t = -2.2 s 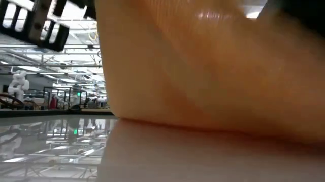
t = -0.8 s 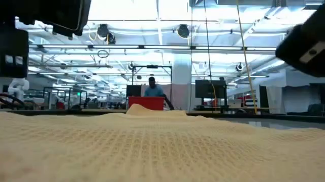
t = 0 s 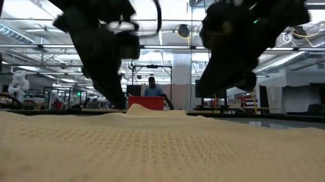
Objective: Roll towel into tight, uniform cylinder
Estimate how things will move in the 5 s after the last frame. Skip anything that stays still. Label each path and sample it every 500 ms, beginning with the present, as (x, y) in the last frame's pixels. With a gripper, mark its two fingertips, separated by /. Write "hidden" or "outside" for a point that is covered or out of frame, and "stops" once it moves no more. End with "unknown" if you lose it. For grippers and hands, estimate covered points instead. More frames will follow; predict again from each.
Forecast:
yellow waffle-weave towel: (160, 146) (150, 136) (141, 129) (137, 129) (137, 129) (137, 129) (138, 129) (140, 127) (141, 125) (149, 123) (165, 124)
robot's left gripper: (123, 110)/(122, 107) (124, 120)/(126, 121) (126, 118)/(127, 118) (117, 89)/(117, 88) (103, 69)/(102, 64) (82, 58)/(81, 52) (80, 51)/(78, 44) (76, 56)/(74, 51) (75, 56)/(74, 50) (64, 71)/(61, 66) (71, 72)/(68, 67)
robot's right gripper: (199, 91)/(202, 95) (186, 97)/(186, 97) (197, 91)/(197, 92) (280, 45)/(275, 57) outside/(302, 66) outside outside/(322, 136) (321, 120)/(319, 120) outside outside outside

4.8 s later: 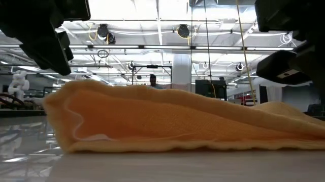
yellow waffle-weave towel: (170, 122) (157, 125) (157, 125) (157, 125) (161, 125) (173, 125) (190, 126) stops
robot's left gripper: (68, 74)/(65, 69) (69, 73)/(66, 67) (77, 71)/(72, 65) (78, 73)/(73, 67) (82, 65)/(76, 58) (74, 76)/(68, 70) (68, 77)/(61, 71) (43, 65)/(32, 56) outside (122, 29)/(125, 19) (98, 63)/(106, 57)
robot's right gripper: outside outside outside outside outside outside outside outside outside outside/(302, 6) (300, 4)/(293, 13)

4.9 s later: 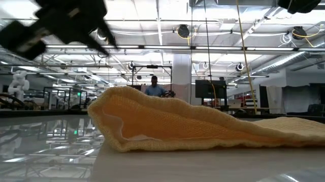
yellow waffle-weave towel: (191, 126) (191, 126) (191, 126) (191, 126) (191, 126) (188, 126) (186, 126) (183, 126) (177, 126) (154, 125) (148, 120)
robot's left gripper: (112, 57)/(119, 51) (85, 74)/(111, 56) (136, 51)/(159, 22) (185, 20)/outside (157, 26)/outside (131, 24)/outside (125, 37)/outside (119, 42)/(122, 5) (121, 44)/(123, 7) (117, 55)/(122, 22) (141, 32)/outside
robot's right gripper: (301, 3)/(294, 12) (298, 8)/(290, 17) (292, 33)/(288, 40) (309, 38)/(316, 49) outside outside outside outside outside outside (287, 92)/(288, 92)

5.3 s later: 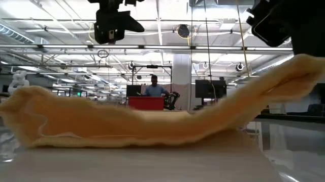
yellow waffle-weave towel: (147, 116) (149, 115) (138, 120) (136, 119) (135, 119) (135, 119) (136, 119) (148, 120) (150, 120) (152, 115) (152, 115)
robot's left gripper: (141, 31)/outside (155, 10)/outside outside (201, 20)/outside (206, 39)/(236, 14) (205, 45)/(225, 29) (217, 41)/(226, 33) (220, 39)/(222, 37) (221, 39)/(223, 38) (228, 36)/(230, 34) (229, 36)/(231, 34)
robot's right gripper: (306, 71)/(306, 71) (284, 51)/(284, 51) (238, 38)/(238, 38) (222, 34)/(222, 34) (221, 33)/(221, 33) (221, 34)/(221, 34) (219, 35)/(219, 35) (224, 42)/(226, 44) (315, 3)/(293, 25) outside outside

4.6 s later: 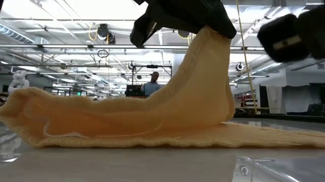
yellow waffle-weave towel: (152, 114) (152, 115) (152, 115) (152, 114) (149, 113) (147, 114) (147, 116) (146, 118) (140, 123) (138, 124) (136, 125)
robot's left gripper: (228, 36)/(230, 34) (229, 36)/(231, 34) (229, 36)/(231, 34) (231, 33)/(233, 31) (242, 22)/(245, 19) (238, 24)/(240, 21) (240, 17)/(242, 14) (232, 28)/(254, 3) (215, 46)/(235, 26) (226, 35)/(246, 12) (231, 30)/(252, 5)
robot's right gripper: outside outside outside/(322, 126) outside (278, 57)/(276, 57) (253, 35)/(253, 35) (244, 32)/(244, 32) (240, 32)/(237, 32) (247, 28)/(247, 28) (248, 18)/(248, 18) (242, 6)/(242, 7)

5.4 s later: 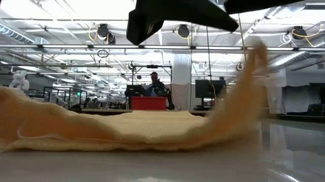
yellow waffle-weave towel: (135, 125) (134, 127) (132, 128) (132, 128) (132, 128) (132, 128) (133, 129) (144, 132) (155, 132) (147, 131) (152, 132)
robot's left gripper: (235, 25)/outside (212, 1)/outside (70, 44)/(67, 25) outside (1, 74)/outside (31, 77)/outside (51, 101)/outside (43, 119)/outside (28, 128)/outside (64, 58)/(13, 68) (24, 89)/outside
robot's right gripper: (240, 7)/(227, 10) (264, 16)/(245, 23) outside outside outside outside/(324, 87) outside/(314, 116) outside/(324, 130) (312, 128)/(310, 128) outside outside

